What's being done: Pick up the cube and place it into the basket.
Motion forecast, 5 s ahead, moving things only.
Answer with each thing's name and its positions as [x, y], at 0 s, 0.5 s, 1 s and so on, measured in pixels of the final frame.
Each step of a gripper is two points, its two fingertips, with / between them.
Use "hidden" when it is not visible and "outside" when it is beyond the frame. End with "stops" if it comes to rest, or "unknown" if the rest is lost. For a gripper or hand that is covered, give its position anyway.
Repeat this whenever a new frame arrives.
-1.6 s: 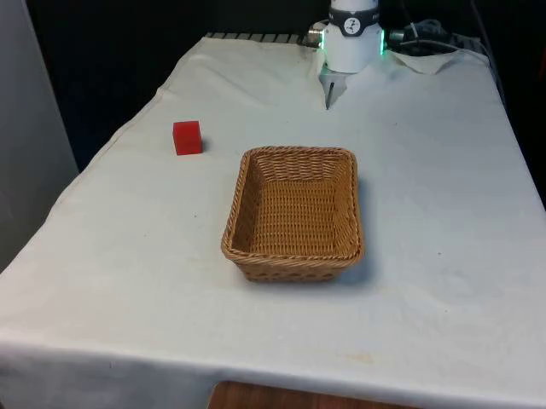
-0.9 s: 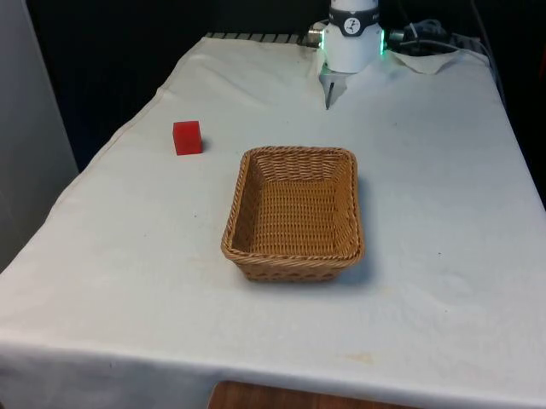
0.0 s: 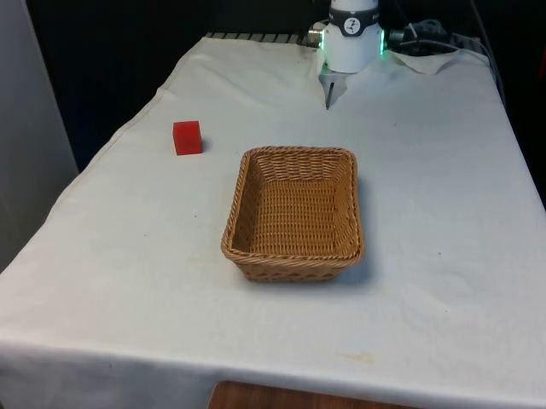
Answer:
black two-finger gripper: outside outside [201, 17]/[257, 18] [178, 32]/[231, 33] [159, 49]/[209, 50] [156, 71]/[204, 72] [157, 89]/[205, 89] [162, 104]/[211, 102] [165, 116]/[213, 113] [164, 127]/[211, 122] [165, 135]/[212, 129]

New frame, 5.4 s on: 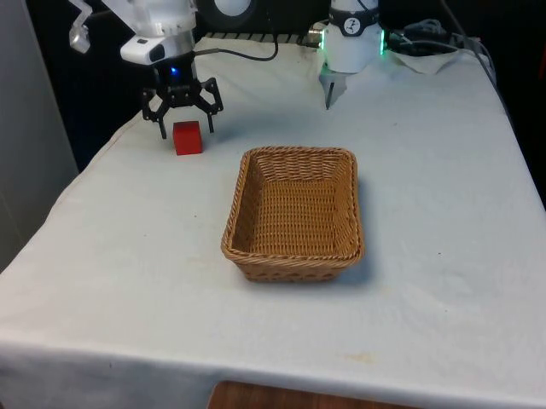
red cube: [188, 138] [188, 138] [189, 138] [183, 134] [177, 128] [176, 123] [178, 125] [180, 127] [200, 128] [224, 129] [258, 139]
black two-finger gripper: [165, 139]/[212, 132] [167, 140]/[211, 135] [175, 142]/[204, 138] [167, 137]/[199, 134] [161, 131]/[195, 129] [159, 127]/[194, 124] [160, 129]/[197, 126] [161, 132]/[200, 129] [181, 133]/[221, 129] [205, 135]/[246, 129] [238, 144]/[279, 137]

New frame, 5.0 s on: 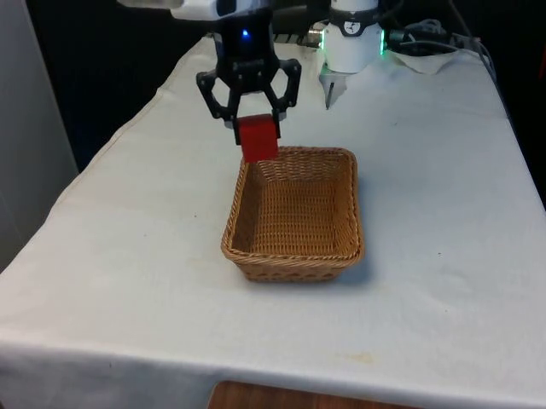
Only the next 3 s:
red cube: [258, 139] [283, 167] [294, 198] [298, 213] stops
black two-finger gripper: [238, 144]/[279, 137] [263, 173]/[304, 165] [274, 205]/[313, 199] [277, 218]/[319, 213] [268, 218]/[325, 210] [264, 208]/[327, 200] [261, 195]/[327, 187]

